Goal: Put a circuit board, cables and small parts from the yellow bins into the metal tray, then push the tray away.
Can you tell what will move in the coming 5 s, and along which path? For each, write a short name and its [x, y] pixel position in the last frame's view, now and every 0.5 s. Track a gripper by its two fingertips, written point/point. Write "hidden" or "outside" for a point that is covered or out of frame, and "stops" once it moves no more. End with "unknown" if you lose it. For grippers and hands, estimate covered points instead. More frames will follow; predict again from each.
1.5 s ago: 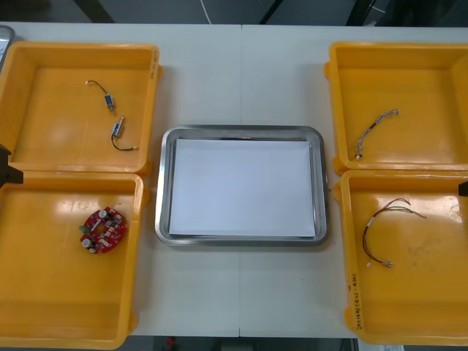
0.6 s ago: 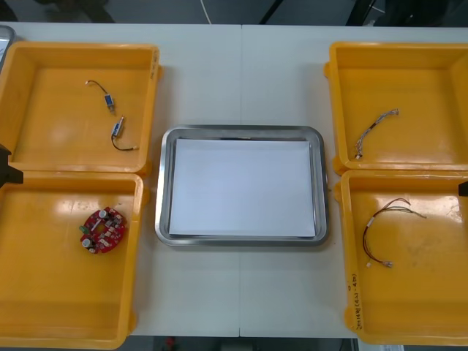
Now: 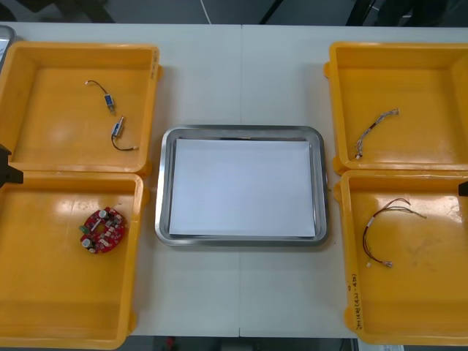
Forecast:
robot's left gripper: [20, 180]/outside [20, 180]/outside [20, 180]/outside [20, 180]/outside [20, 180]/outside [20, 180]/outside [21, 186]/outside [27, 193]/[4, 190] [65, 218]/[46, 211] [83, 244]/[66, 236] [95, 247]/[79, 238]
robot's right gripper: [459, 192]/outside [459, 192]/outside [459, 192]/outside [459, 192]/outside [459, 192]/outside [461, 190]/outside [465, 185]/outside [445, 183]/outside [412, 182]/[440, 187] [393, 195]/[418, 203] [388, 210]/[413, 218]

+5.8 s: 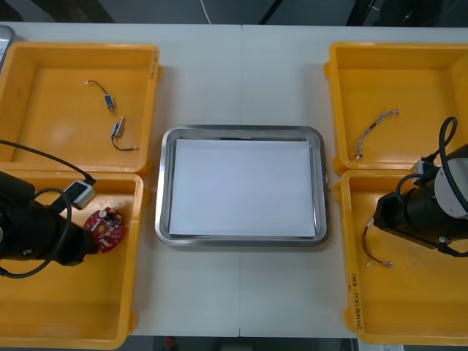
red round circuit board: [103, 230] [103, 229] [99, 222] [97, 202] [108, 176] [146, 176] [185, 184] [199, 197] [203, 202] stops
multicoloured wire harness: [381, 225] [381, 225] [381, 225] [381, 225] [381, 225] [381, 225] [381, 225] [381, 225] [380, 228] [393, 219] [429, 202]
robot's left gripper: [97, 248]/[82, 240] [94, 247]/[90, 244] [93, 247]/[88, 244] [72, 219]/[66, 216] [84, 194]/[78, 190] [138, 187]/[133, 182] [173, 198]/[169, 193] [186, 209]/[182, 205] [194, 216]/[187, 207] [197, 222]/[182, 205] [171, 188]/[153, 173]
robot's right gripper: [377, 224]/[401, 234] [372, 229]/[396, 238] [367, 228]/[391, 237] [364, 225]/[387, 234] [359, 226]/[381, 236] [358, 225]/[380, 235] [355, 226]/[377, 235] [357, 228]/[373, 236] [364, 234]/[364, 234] [384, 235]/[384, 235] [420, 209]/[421, 209]

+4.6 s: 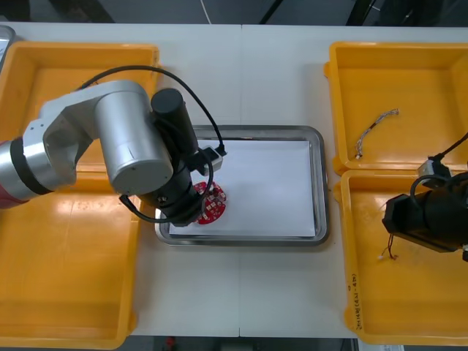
multicoloured wire harness: [396, 217] [437, 198] [452, 188] [418, 175] [364, 166] [306, 163] [282, 170] [274, 186] [270, 199] [269, 209] [269, 212]
robot's left gripper: [194, 220]/[179, 202] [161, 180]/[142, 165] [123, 134]/[100, 126] [93, 104]/[68, 102] [83, 83]/[58, 84] [108, 90]/[84, 92] [121, 95]/[99, 99] [120, 102]/[100, 105] [115, 106]/[109, 107] [116, 107]/[109, 108] [103, 99]/[96, 99]
robot's right gripper: [390, 232]/[390, 232] [430, 206]/[430, 206] [456, 198]/[457, 198] [433, 187]/[434, 187] [373, 181]/[373, 180] [310, 159]/[310, 159] [297, 171]/[297, 171] [290, 184]/[290, 184] [283, 191]/[283, 191] [279, 208]/[279, 208] [282, 220]/[282, 220]

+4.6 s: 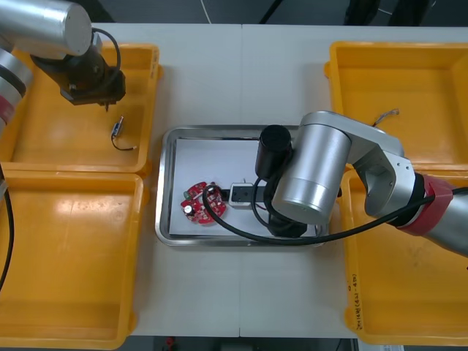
small blue solenoid with lead: [107, 94] [101, 88] [95, 82] [115, 88] [142, 97] [172, 119] [194, 141] [203, 155] [205, 159] stops
robot's left gripper: [115, 104]/[108, 105] [101, 97]/[94, 97] [98, 91]/[89, 90] [117, 91]/[108, 89] [140, 102]/[132, 100] [178, 130]/[170, 128] [203, 154]/[196, 151] [206, 165]/[199, 163] [212, 170]/[192, 163] [212, 169]/[191, 162] [200, 149]/[177, 144]
robot's right gripper: [280, 212]/[280, 212] [281, 222]/[282, 217] [278, 227]/[280, 204] [292, 215]/[295, 191] [304, 173]/[313, 149] [330, 132]/[346, 112] [372, 104]/[395, 89] [407, 82]/[434, 71] [412, 79]/[440, 77] [391, 88]/[417, 95] [390, 100]/[414, 111]

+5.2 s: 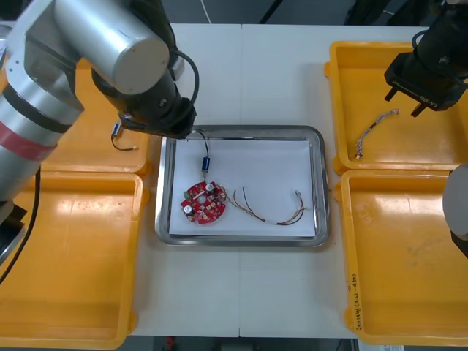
small blue solenoid with lead: [118, 134] [118, 134] [118, 134] [118, 134] [118, 134] [119, 134] [120, 134] [110, 127] [94, 118] [85, 112] [89, 112]
robot's left gripper: [186, 138]/[162, 134] [135, 111]/[109, 110] [116, 106]/[92, 105] [113, 115]/[91, 113] [120, 130]/[100, 128] [131, 137]/[112, 134] [126, 135]/[120, 133] [114, 127]/[107, 126] [99, 119]/[92, 118] [90, 114]/[83, 112] [97, 110]/[89, 107]
robot's right gripper: [389, 103]/[411, 116] [379, 98]/[398, 112] [371, 108]/[388, 123] [359, 117]/[375, 132] [354, 123]/[370, 136] [353, 125]/[369, 138] [354, 131]/[370, 144] [360, 128]/[376, 141] [357, 128]/[374, 142] [357, 128]/[373, 141] [366, 134]/[366, 135]

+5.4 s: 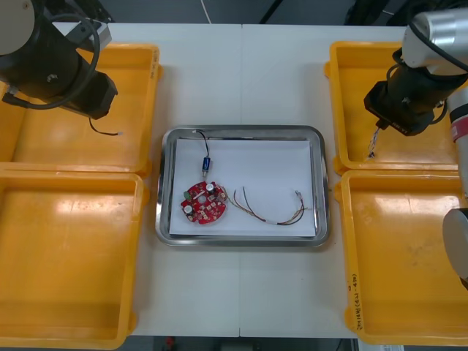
small blue solenoid with lead: [95, 113] [101, 113] [107, 113] stops
grey twisted cable: [384, 124] [408, 100] [383, 76] [355, 76] [333, 95] [318, 121] [303, 135] [290, 146] [280, 158] [279, 167] [280, 169]
robot's left gripper: [105, 112]/[97, 110] [110, 113]/[102, 111] [117, 115]/[109, 113] stops
robot's right gripper: [378, 129]/[379, 130] [404, 103]/[404, 103] [381, 80]/[382, 80] [351, 81]/[352, 81] [322, 98]/[323, 98] [312, 128]/[312, 127] [314, 142]/[314, 142] [297, 145]/[297, 144] [278, 157]/[279, 156] [274, 167]/[274, 167] [273, 172]/[275, 160]

